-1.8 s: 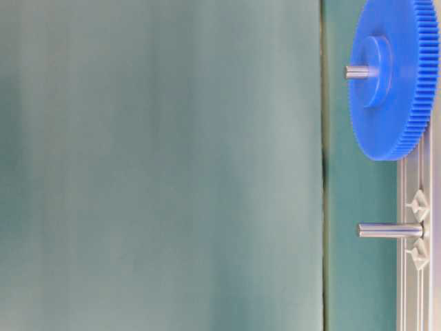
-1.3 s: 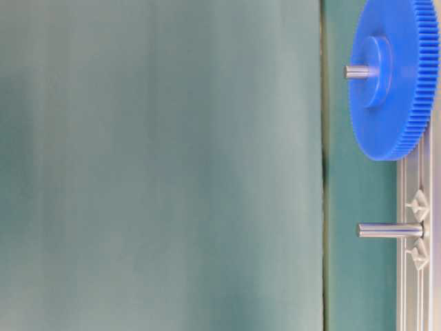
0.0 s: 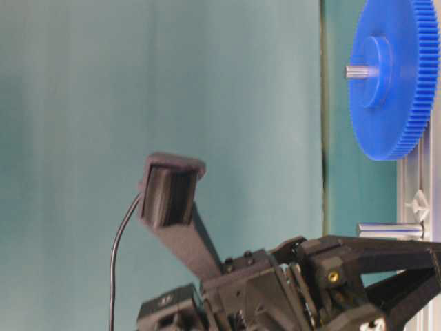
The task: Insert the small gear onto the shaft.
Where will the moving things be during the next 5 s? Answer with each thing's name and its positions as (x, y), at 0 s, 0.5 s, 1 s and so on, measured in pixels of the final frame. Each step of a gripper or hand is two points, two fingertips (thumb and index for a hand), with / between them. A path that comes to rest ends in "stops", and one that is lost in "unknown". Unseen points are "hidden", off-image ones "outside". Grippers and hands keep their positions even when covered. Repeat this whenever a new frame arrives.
small blue gear: hidden hidden hidden hidden hidden hidden hidden hidden hidden (363, 242) (283, 241)
black robot gripper: outside outside outside outside outside outside outside outside outside (357, 251)/(340, 229) (277, 247)/(270, 232)

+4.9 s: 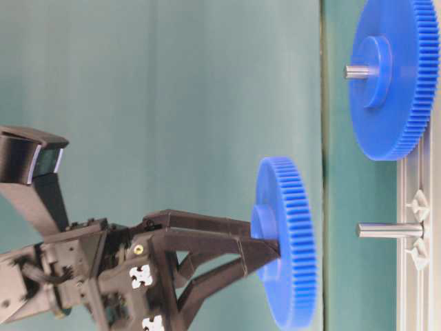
small blue gear: (285, 243) (273, 231) (279, 227) (289, 226) (326, 232) (353, 232) (357, 231) (356, 231) (356, 232) (356, 231) (358, 228)
black robot gripper: (279, 249)/(271, 234) (268, 236)/(261, 224) (273, 233)/(266, 221) (283, 231)/(275, 220) (322, 236)/(313, 225) (350, 234)/(340, 224) (355, 233)/(345, 224) (354, 233)/(345, 225) (354, 233)/(345, 226) (354, 232)/(345, 225) (356, 228)/(346, 221)

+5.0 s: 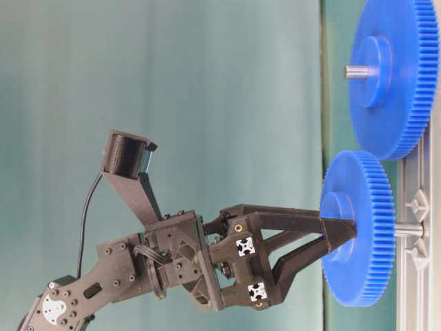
black robot gripper: (356, 228)/(346, 221) (351, 236)/(342, 228) (298, 220)/(280, 215) (314, 228)/(307, 226) (327, 230)/(322, 228) (264, 229)/(256, 224) (172, 281)/(167, 277) outside outside outside outside

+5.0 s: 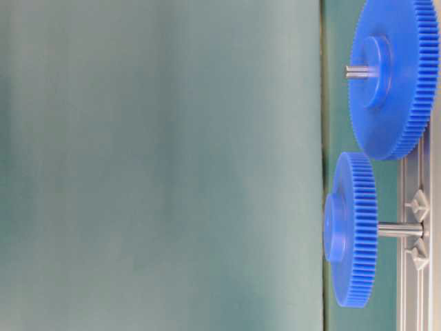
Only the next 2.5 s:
small blue gear: (354, 230) (354, 230) (400, 236) stops
human hand: outside (300, 195)/(427, 228) (346, 232)/(440, 241) (364, 225)/(439, 246) (381, 218)/(438, 251) (395, 212)/(438, 255)

